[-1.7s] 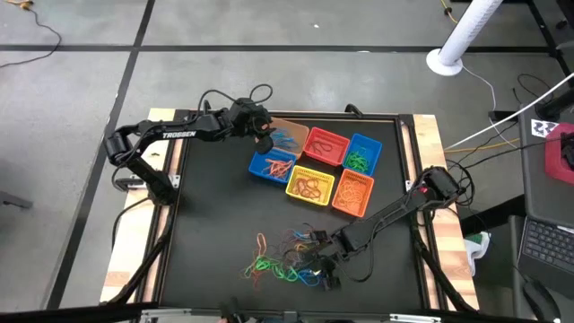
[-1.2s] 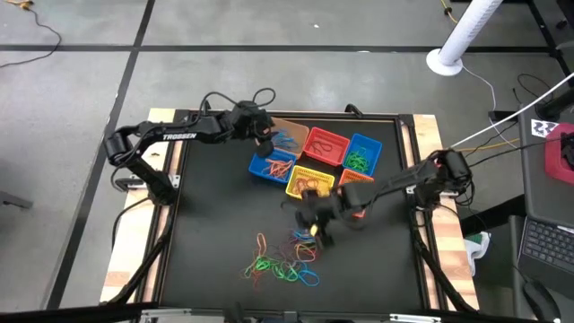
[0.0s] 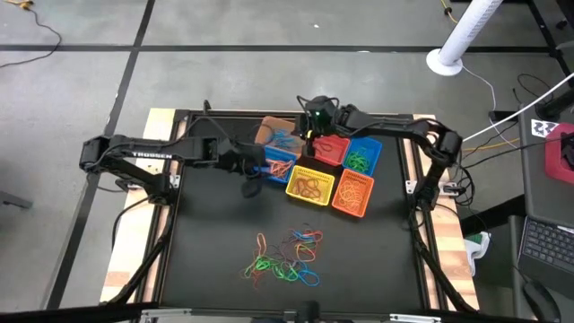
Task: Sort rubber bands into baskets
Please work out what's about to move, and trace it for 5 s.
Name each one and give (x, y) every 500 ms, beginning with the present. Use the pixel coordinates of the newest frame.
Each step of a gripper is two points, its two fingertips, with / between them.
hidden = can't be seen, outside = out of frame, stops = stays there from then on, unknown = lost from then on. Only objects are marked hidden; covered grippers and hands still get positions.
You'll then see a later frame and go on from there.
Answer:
salmon rubber band: (261, 245) (261, 245) (261, 245) (261, 245) (262, 244) (270, 232) (295, 194) (286, 175) (279, 168) stops
robot's left gripper: (270, 167)/(272, 175) (270, 185)/(271, 193) (268, 215)/(266, 223) (265, 235)/(260, 242) (262, 239)/(258, 243) (270, 230)/(270, 230) (289, 195)/(288, 195) (284, 159)/(284, 159) (271, 154)/(271, 155) (271, 152)/(270, 160) (272, 152)/(270, 161)
robot's right gripper: (292, 133)/(292, 133) (287, 138)/(288, 132) (290, 143)/(291, 135) (291, 143)/(292, 134) (304, 160)/(303, 151) (324, 204)/(322, 194) (332, 229)/(330, 219) (326, 256)/(327, 246) (316, 289)/(316, 278) stops

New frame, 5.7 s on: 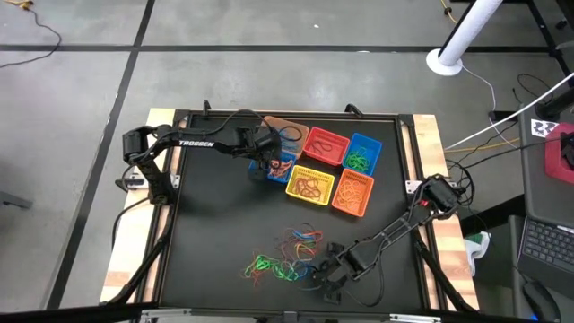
blue rubber band: (309, 273) (323, 252) hidden (303, 140) (297, 139) (290, 139) (285, 138) stops
robot's left gripper: (271, 152)/(270, 161) (272, 151)/(271, 161) (272, 151)/(272, 160) (277, 149)/(276, 158) (279, 158)/(279, 167) (274, 182)/(274, 192) (269, 216)/(268, 227) (264, 241)/(263, 251) (260, 250)/(261, 259) (262, 253)/(262, 261) (264, 254)/(264, 255)
robot's right gripper: (321, 279)/(322, 274) (331, 249)/(331, 248) (338, 186)/(338, 186) (310, 139)/(310, 139) (298, 123)/(298, 123) (290, 131)/(292, 125) (293, 134)/(295, 125) (298, 139)/(300, 131) (300, 143)/(302, 134) (301, 144)/(303, 135) (297, 151)/(298, 143)

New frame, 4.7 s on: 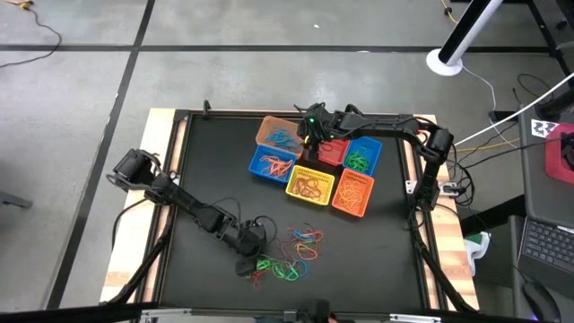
green rubber band: (267, 264) (266, 256) (273, 233) (280, 209) (279, 201) (281, 201) (296, 193) (321, 179) (345, 166) (356, 161) (357, 162)
robot's left gripper: (262, 255)/(262, 260) (269, 246)/(269, 247) (282, 207)/(282, 207) (283, 195)/(283, 195) (283, 195)/(283, 195) (283, 195)/(283, 195) (285, 197)/(285, 197) (285, 191)/(285, 199) (285, 190)/(285, 200) (281, 202)/(281, 211) (266, 238)/(263, 245)
robot's right gripper: (301, 144)/(303, 136) (295, 159)/(295, 151) (290, 181)/(289, 173) (287, 196)/(286, 188) (288, 205)/(286, 197) (285, 202)/(285, 194) (285, 196)/(285, 195) (303, 182)/(303, 182) (349, 149)/(349, 149) (360, 141)/(361, 141) (358, 144)/(362, 138)

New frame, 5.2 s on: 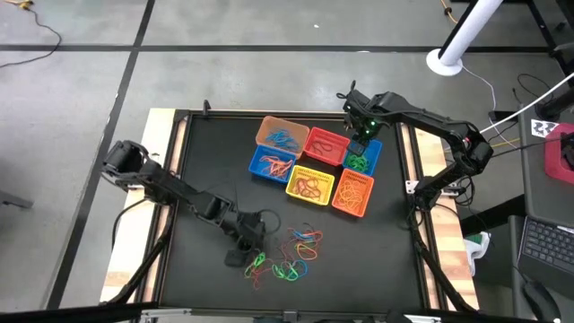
green rubber band: (259, 259) (259, 259) (260, 259) (266, 255) (284, 224) (302, 180) (307, 162) (306, 162) (307, 163) (310, 164) (330, 161)
robot's left gripper: (261, 249)/(259, 256) (262, 251)/(261, 258) (263, 254)/(261, 259) (271, 253)/(271, 253) (285, 224)/(285, 224) (308, 172)/(308, 172) (307, 158)/(307, 159) (307, 160)/(307, 160) (308, 163)/(308, 164) (308, 163)/(308, 164) (305, 162)/(306, 171)
robot's right gripper: (358, 144)/(362, 138) (358, 144)/(362, 138) (357, 144)/(361, 138) (346, 148)/(350, 143) (335, 148)/(338, 143) (324, 148)/(326, 144) (306, 158)/(307, 151) (308, 163)/(311, 156) (309, 162)/(312, 155) (310, 161)/(310, 160) (329, 155)/(329, 155)

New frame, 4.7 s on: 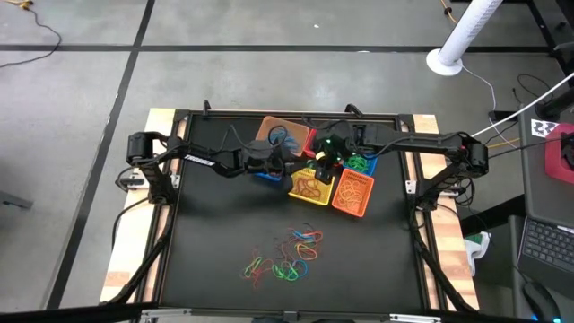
green rubber band: (311, 164) (342, 160) (346, 159) (351, 159) (356, 159) stops
thin brown rubber band: (289, 249) (289, 249) (289, 249) (289, 249) (289, 249) (288, 248) (288, 247) (288, 246) (288, 241) (291, 230) (299, 202)
robot's left gripper: (307, 162)/(308, 166) (304, 163)/(306, 171) (305, 168)/(306, 176) (303, 195)/(302, 203) (295, 217)/(292, 225) (295, 227)/(291, 235) (293, 230)/(291, 233) (294, 228)/(294, 228) (296, 222)/(296, 222) (301, 212)/(301, 212) (313, 184)/(313, 184)
robot's right gripper: (312, 161)/(313, 161) (345, 150)/(345, 149) (359, 145)/(359, 144) (354, 145)/(358, 140) (349, 142)/(353, 136) (349, 142)/(353, 136) (347, 145)/(350, 140) (346, 146)/(350, 141) (346, 146)/(350, 141) (344, 149)/(347, 144) (335, 161)/(338, 156)

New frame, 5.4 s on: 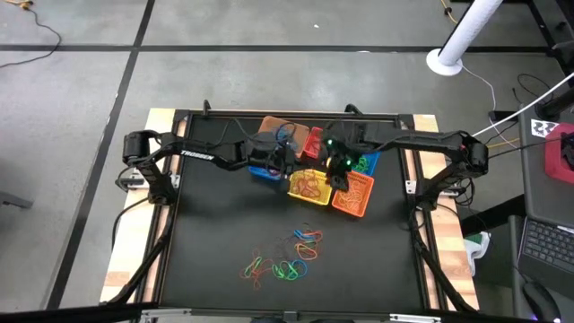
red rubber band: (313, 237) (313, 237) (313, 237) (313, 237) (313, 237) (313, 237) (313, 237) (314, 236) (315, 233) (315, 224) (313, 213)
robot's right gripper: (326, 183)/(326, 177) (323, 203)/(322, 196) (324, 226)/(323, 219) (321, 234)/(321, 227) (324, 234)/(325, 227) (320, 239)/(321, 232) (321, 237)/(321, 234) (321, 236)/(321, 235) (320, 228)/(320, 228) (317, 218)/(317, 218) (314, 188)/(314, 188)

